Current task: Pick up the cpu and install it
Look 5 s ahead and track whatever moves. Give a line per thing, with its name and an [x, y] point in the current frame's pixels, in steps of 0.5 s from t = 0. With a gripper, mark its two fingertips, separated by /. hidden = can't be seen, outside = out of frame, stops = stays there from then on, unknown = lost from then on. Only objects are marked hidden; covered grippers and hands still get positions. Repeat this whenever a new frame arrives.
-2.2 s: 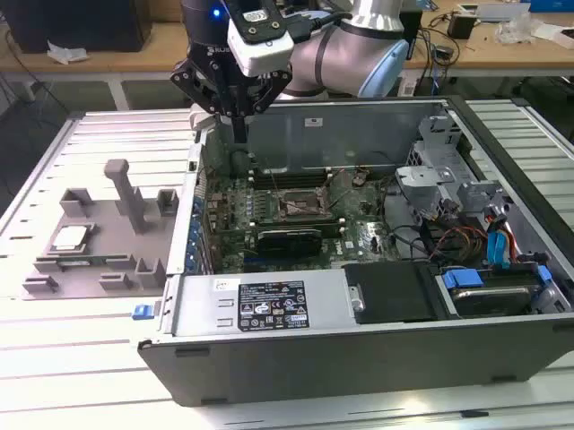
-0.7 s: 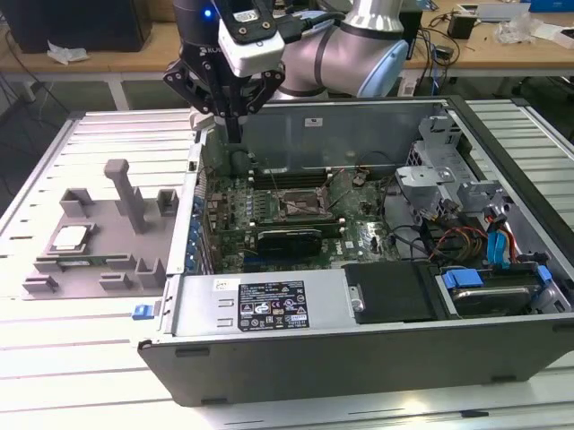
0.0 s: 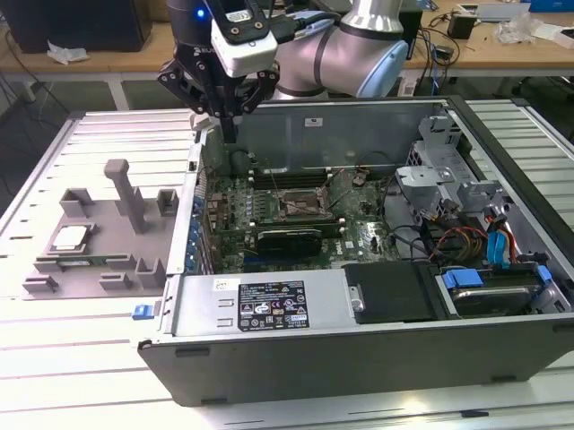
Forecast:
gripper: [233, 148]/[232, 148] [228, 148]/[228, 148] [223, 148]/[223, 148] [218, 148]/[217, 148] [213, 148]/[212, 148] [205, 149]/[204, 149] [199, 149]/[199, 149] [193, 149]/[192, 149] [180, 150]/[179, 150] [168, 151]/[167, 151] [157, 152]/[156, 152]

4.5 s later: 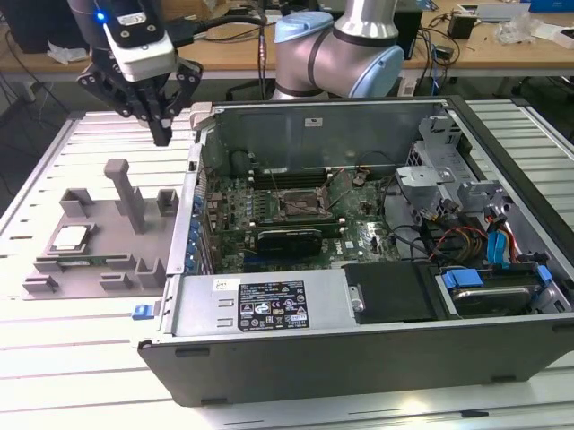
gripper: [168, 151]/[167, 151] [157, 152]/[156, 152] [141, 153]/[141, 153] [129, 155]/[129, 155] [120, 159]/[120, 159] [115, 161]/[114, 161] [106, 164]/[106, 164] [100, 166]/[100, 166] [94, 172]/[93, 172] [86, 173]/[85, 173] [77, 175]/[76, 175]

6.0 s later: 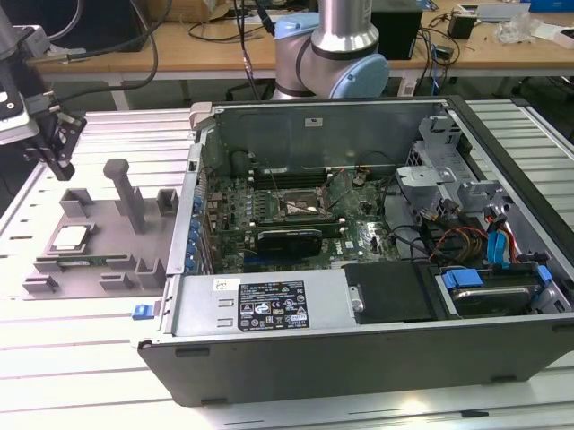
gripper: [70, 184]/[70, 184] [70, 184]/[70, 184] [70, 184]/[70, 184] [67, 185]/[67, 185] [65, 189]/[64, 189] [63, 195]/[62, 195] [63, 202]/[62, 202] [63, 210]/[63, 210] [64, 216]/[63, 216] [66, 224]/[66, 224] [69, 230]/[68, 230]

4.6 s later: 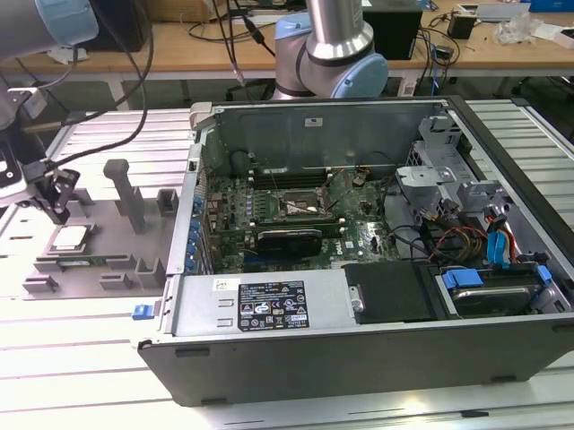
gripper: [67, 226]/[66, 226] [69, 231]/[69, 231] [70, 235]/[69, 235] [70, 236]/[69, 236] [72, 236]/[68, 236] [80, 235]/[59, 235] [86, 234]/[51, 234] [89, 236]/[54, 238] [90, 237]/[55, 239] [92, 240]/[57, 242] [93, 241]/[58, 243]

